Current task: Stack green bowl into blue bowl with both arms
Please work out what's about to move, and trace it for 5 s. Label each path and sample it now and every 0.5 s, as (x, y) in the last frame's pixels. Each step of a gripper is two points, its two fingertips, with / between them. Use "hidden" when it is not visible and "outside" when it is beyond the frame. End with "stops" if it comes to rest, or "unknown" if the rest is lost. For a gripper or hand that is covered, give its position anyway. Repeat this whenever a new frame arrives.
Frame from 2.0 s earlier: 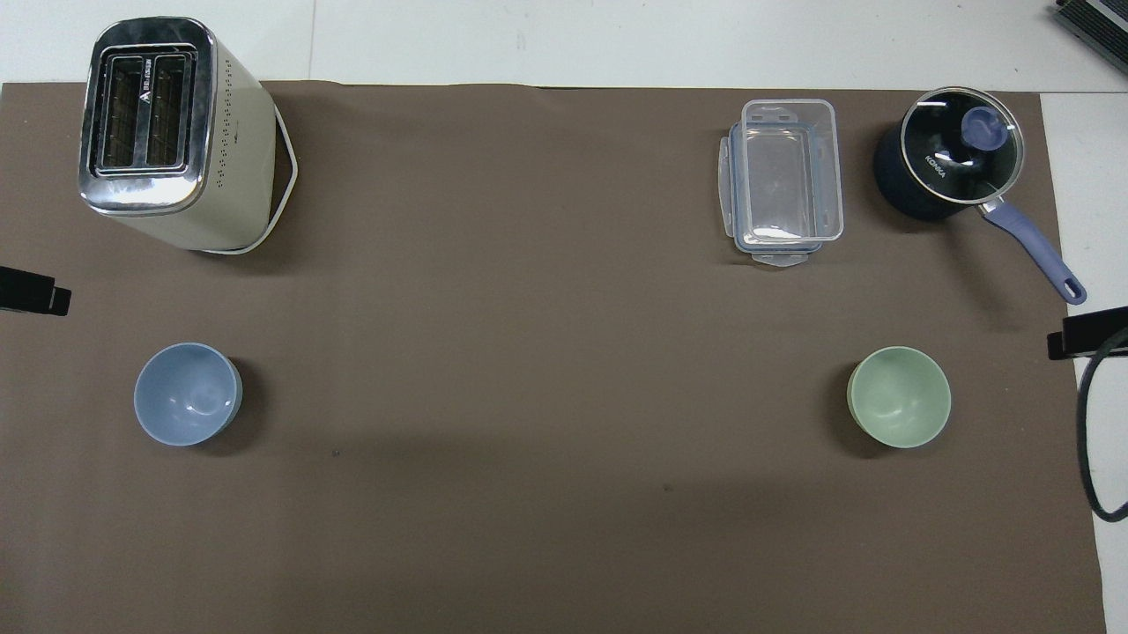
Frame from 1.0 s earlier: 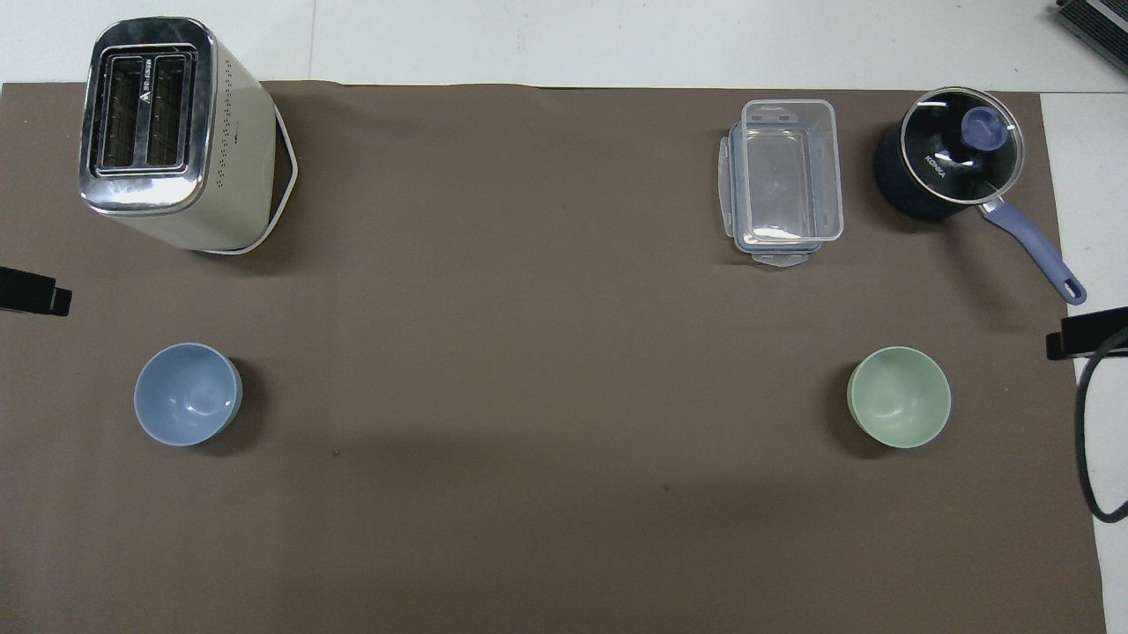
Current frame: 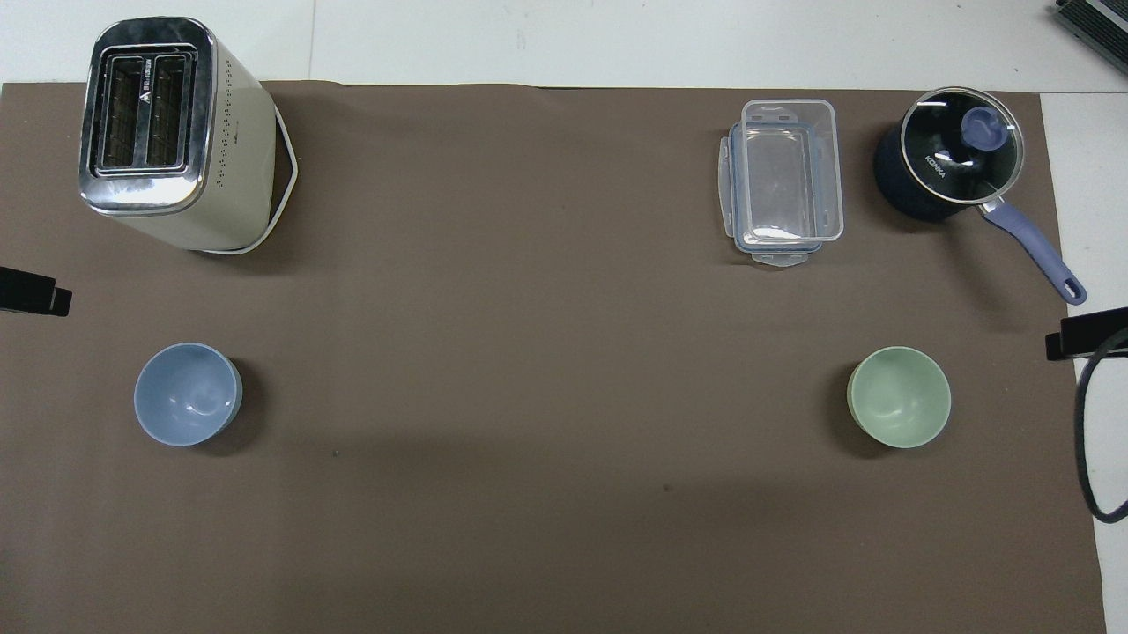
robot's left gripper: (56, 301)/outside (56, 301)/outside (58, 301)/outside (63, 301)/outside (66, 301)/outside (64, 308)/outside (79, 316)/outside (124, 341)/(56, 327) (162, 367)/(105, 353) (153, 398)/(117, 388) (152, 404)/(151, 403)

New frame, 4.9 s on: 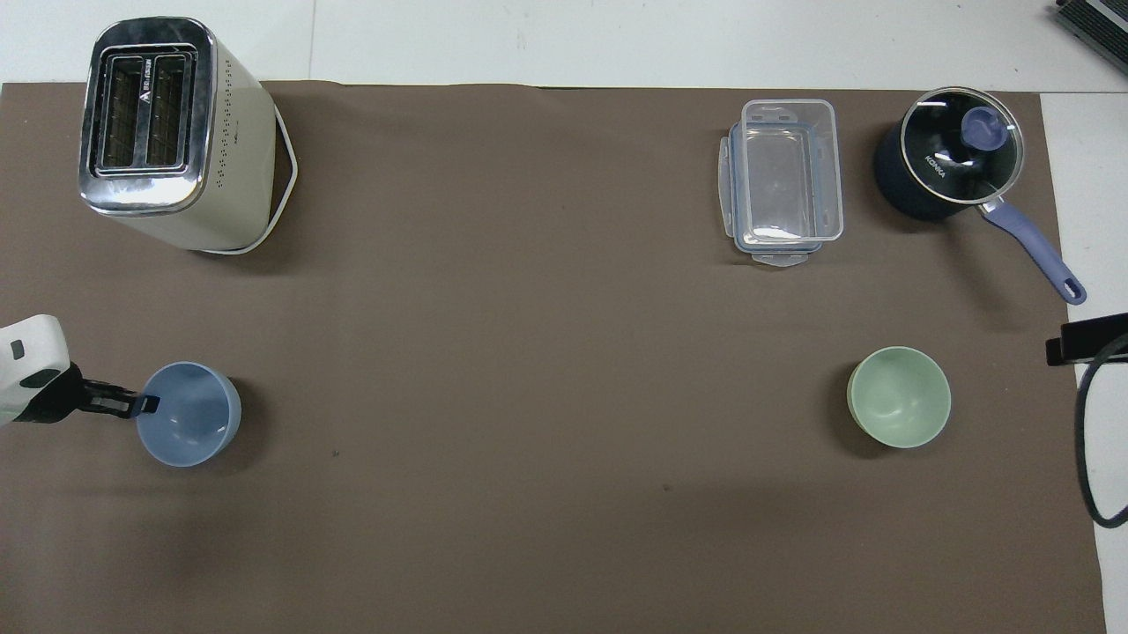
blue bowl: (189, 414) (226, 408) (397, 386) (524, 399) (539, 407) stops
green bowl: (899, 396) (899, 396) (899, 396) (899, 396) (899, 396) (899, 396) (899, 396) (899, 396) (902, 389) (874, 368) (689, 388)
robot's left gripper: (151, 402)/(149, 402) (182, 394)/(179, 394) (354, 382)/(351, 382) (481, 400)/(478, 400) (496, 409)/(493, 409) (517, 390)/(463, 396) (395, 328)/(319, 325) (208, 285)/(113, 279) (123, 267)/(20, 256) (123, 273)/(20, 259) (107, 271)/(7, 255)
robot's right gripper: outside/(1065, 354) outside/(1065, 354) outside/(1066, 354) outside/(1060, 360) (1075, 351)/(988, 354) (1004, 366)/(934, 375) (975, 382)/(914, 392) (955, 388)/(917, 395) (949, 382)/(946, 382) (934, 355)/(931, 356) (747, 388)/(744, 388)

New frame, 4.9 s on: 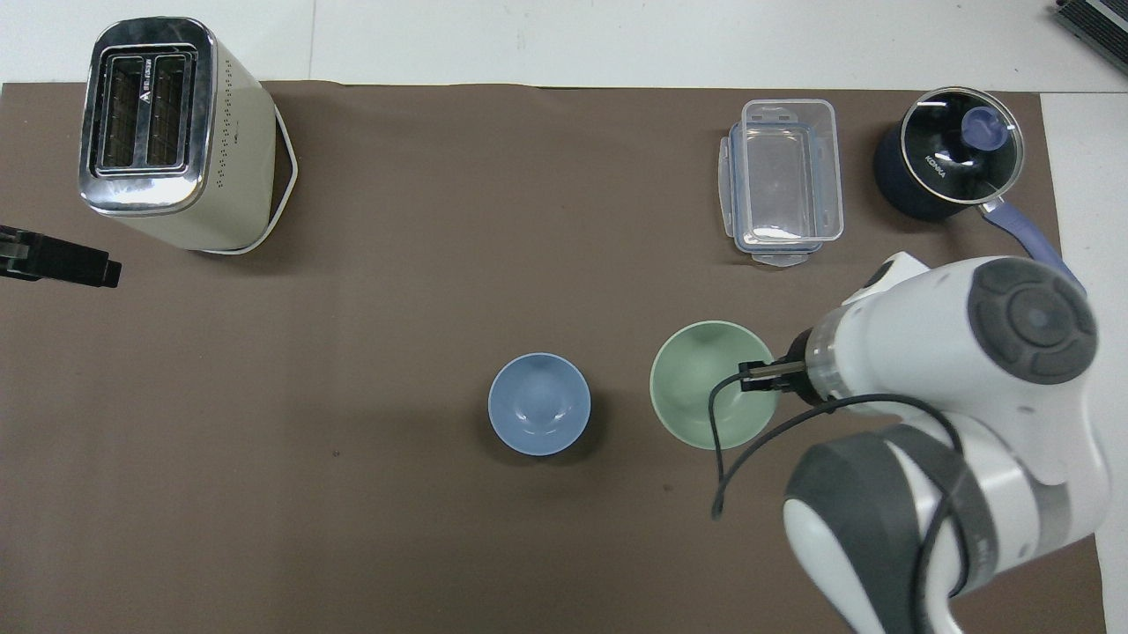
green bowl: (714, 384) (566, 406) (534, 407) (527, 411) (529, 406) stops
robot's left gripper: (107, 272)/(6, 257) (107, 274)/(6, 257) (107, 268)/(6, 251) (115, 272)/(15, 255) (115, 272)/(16, 255) (117, 272)/(17, 255) (118, 273)/(19, 255) (121, 291)/(22, 277) (120, 295)/(21, 280) stops
robot's right gripper: (780, 378)/(777, 378) (621, 409)/(618, 409) (591, 407)/(588, 407) (581, 413)/(578, 413) (584, 407)/(582, 407) (586, 402)/(580, 402) (621, 400)/(573, 399) (749, 364)/(673, 357) (864, 338)/(774, 323) (981, 332)/(881, 308) outside/(1025, 318)

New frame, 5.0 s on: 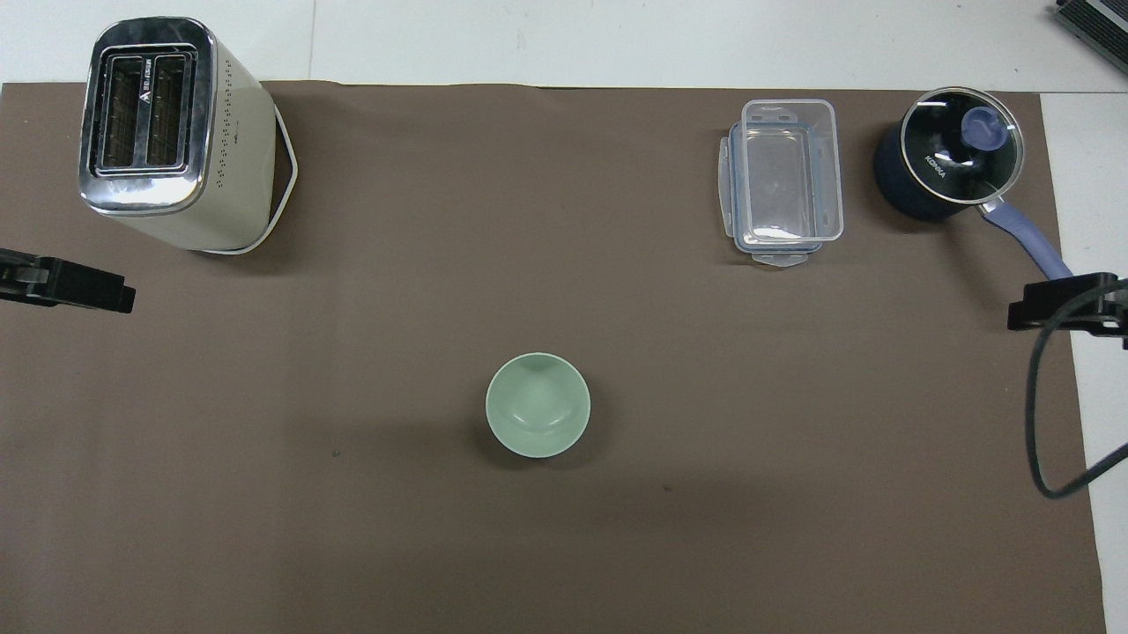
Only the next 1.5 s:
robot's right gripper: outside/(1025, 318) (1124, 338)/(1017, 320) outside/(1023, 327) outside/(1047, 339)

